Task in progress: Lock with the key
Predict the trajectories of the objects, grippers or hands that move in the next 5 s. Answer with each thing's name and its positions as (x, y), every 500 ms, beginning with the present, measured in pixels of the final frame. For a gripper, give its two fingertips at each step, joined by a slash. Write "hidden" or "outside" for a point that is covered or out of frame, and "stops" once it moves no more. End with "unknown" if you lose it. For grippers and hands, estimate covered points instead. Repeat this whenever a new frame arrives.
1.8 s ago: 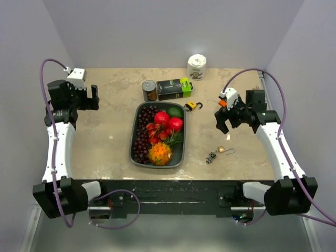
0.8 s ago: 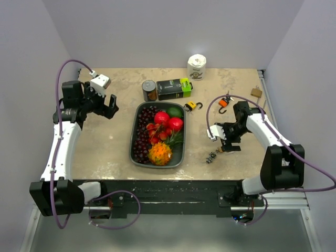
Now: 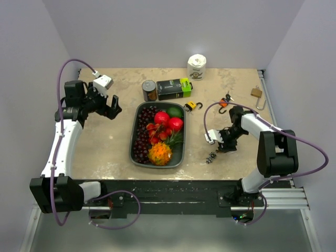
small brass padlock: (225, 150) (225, 151) (220, 141) (218, 135) hidden hidden hidden hidden hidden (227, 126) (213, 123)
key with panda keychain: (212, 157) (212, 157) (210, 140) (208, 133) hidden hidden hidden hidden hidden (229, 123) (215, 119)
robot's left gripper: (106, 100)/(121, 109) (108, 102)/(122, 110) (114, 94)/(128, 104) (157, 93)/(165, 109) (193, 112)/(201, 124) (214, 124)/(225, 132) (223, 126)/(232, 132) (224, 127)/(229, 130) (225, 128)/(227, 129) (224, 131)/(224, 132) (210, 125)/(210, 125)
robot's right gripper: (224, 152)/(220, 142) (223, 153)/(220, 147) (217, 142)/(217, 139) (216, 132)/(217, 129) (218, 120)/(221, 119) (231, 112)/(234, 114) (231, 118)/(234, 122) (230, 121)/(233, 124) (230, 121)/(232, 125) (226, 111)/(236, 124) (227, 104)/(242, 111)

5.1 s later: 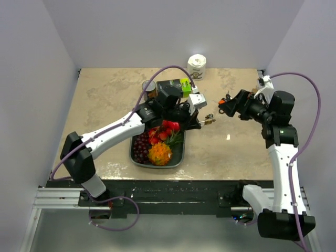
small brass padlock: (207, 122) (192, 140) (193, 143) (193, 143) (192, 142) (192, 141) (192, 141) (188, 140) (186, 140) (185, 140) (183, 137)
key with panda keychain: (210, 117) (198, 143) (198, 148) hidden hidden (203, 149) (207, 150) (198, 144) (194, 142) stops
robot's left gripper: (201, 126)/(201, 127) (183, 141)/(183, 142) (185, 143)/(185, 143) (187, 144)/(187, 144) (187, 144)/(187, 144) (187, 143)/(187, 143) (190, 145)/(190, 145) (184, 141)/(184, 141) (181, 143)/(181, 143) (181, 142)/(181, 142) (178, 139)/(178, 139)
robot's right gripper: (220, 105)/(233, 107) (211, 138)/(214, 122) (202, 149)/(202, 133) (194, 150)/(193, 138) (192, 149)/(191, 140) (191, 145)/(191, 141) (191, 146)/(191, 143) (192, 153)/(192, 138) (192, 150)/(193, 137) (190, 143)/(190, 139) (190, 139)/(190, 138)

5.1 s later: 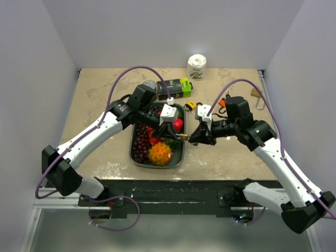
small brass padlock: (183, 137) (180, 135) (163, 136) (134, 113) (110, 96) (102, 100) stops
key with panda keychain: (195, 143) (194, 142) (200, 139) (195, 130) (185, 124) (165, 127) (167, 132) (167, 132) hidden hidden hidden
robot's left gripper: (177, 139)/(177, 139) (175, 138)/(175, 138) (162, 142)/(162, 142) (142, 112)/(142, 113) (110, 102)/(111, 102) (102, 106)/(102, 106) stops
robot's right gripper: (190, 139)/(190, 138) (192, 137)/(192, 136) (198, 135)/(198, 135) (195, 124)/(195, 123) (184, 114)/(184, 114) (131, 102)/(131, 102) (161, 110)/(166, 101) (172, 135)/(177, 127) (167, 136)/(173, 128) (164, 135)/(171, 126) (165, 135)/(170, 128)

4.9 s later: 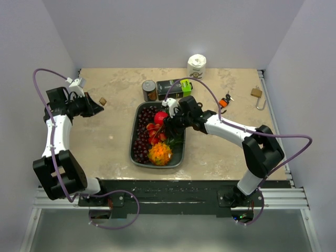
small brass padlock: (102, 102) (102, 102) (102, 102) (102, 102) (101, 101) (99, 101) (98, 101) (99, 101) (112, 114) (122, 124) (124, 126)
key with panda keychain: hidden hidden (166, 128) (156, 119) (131, 103) (122, 107) (122, 114) stops
robot's left gripper: (102, 108)/(103, 108) (103, 109)/(103, 109) (103, 109)/(103, 109) (103, 109)/(103, 109) (101, 106)/(102, 106) (100, 107)/(100, 107) (100, 108)/(100, 108) (96, 103)/(96, 103) (114, 117)/(115, 117) (120, 124)/(120, 124) (121, 125)/(121, 125)
robot's right gripper: (165, 134)/(171, 128) (167, 132)/(168, 130) (169, 127)/(169, 127) (165, 121)/(166, 121) (131, 99)/(131, 99) (124, 105)/(125, 105) (119, 109)/(126, 101) (119, 102)/(124, 90) (136, 122)/(138, 117) (137, 126)/(138, 107) (128, 139)/(126, 124)

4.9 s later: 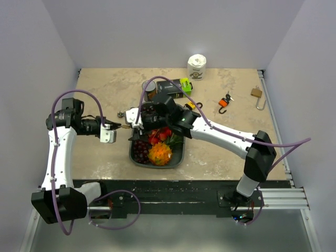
small brass padlock: (124, 127) (123, 126) (131, 100) (119, 84) (111, 89) (109, 87) (107, 89) (99, 91) hidden (116, 114) (115, 114)
robot's left gripper: (121, 125)/(121, 125) (121, 124)/(121, 125) (97, 97)/(108, 114) (96, 93)/(105, 87) (107, 91)/(112, 84) (110, 93)/(114, 87) (111, 92)/(113, 89) (99, 99)/(103, 97) (102, 113)/(107, 112) (117, 115)/(122, 114) (112, 115)/(117, 115)
robot's right gripper: (129, 139)/(126, 123) (126, 126)/(126, 125) (134, 106)/(135, 105) (125, 88)/(126, 87) (114, 94)/(115, 94) (112, 93)/(113, 92) (110, 95)/(111, 94) (128, 106)/(142, 94) (165, 100)/(180, 92) (172, 98)/(188, 91) (173, 97)/(189, 91)

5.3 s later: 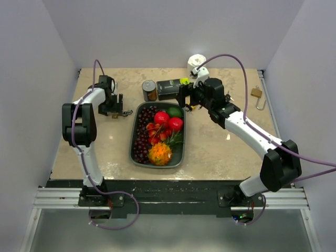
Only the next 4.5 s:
large brass padlock: (258, 97) (258, 97) (258, 97) (258, 97) (258, 97) (257, 98) (253, 110) (248, 115) (243, 120) (235, 122)
robot's left gripper: (107, 115)/(121, 115) (90, 87)/(108, 88) (89, 83)/(107, 84) (90, 88)/(108, 88) (90, 89)/(108, 89) (90, 92)/(108, 92) (96, 91)/(113, 91) (114, 92)/(128, 99) (164, 97)/(173, 112) (214, 115)/(222, 131)
robot's right gripper: (177, 97)/(193, 90) (212, 88)/(229, 84) (245, 85)/(262, 87) (246, 92)/(262, 95) (250, 93)/(264, 96) (252, 91)/(260, 93) (247, 103)/(256, 105) (242, 109)/(251, 110) (239, 111)/(247, 116) (236, 113)/(241, 122)

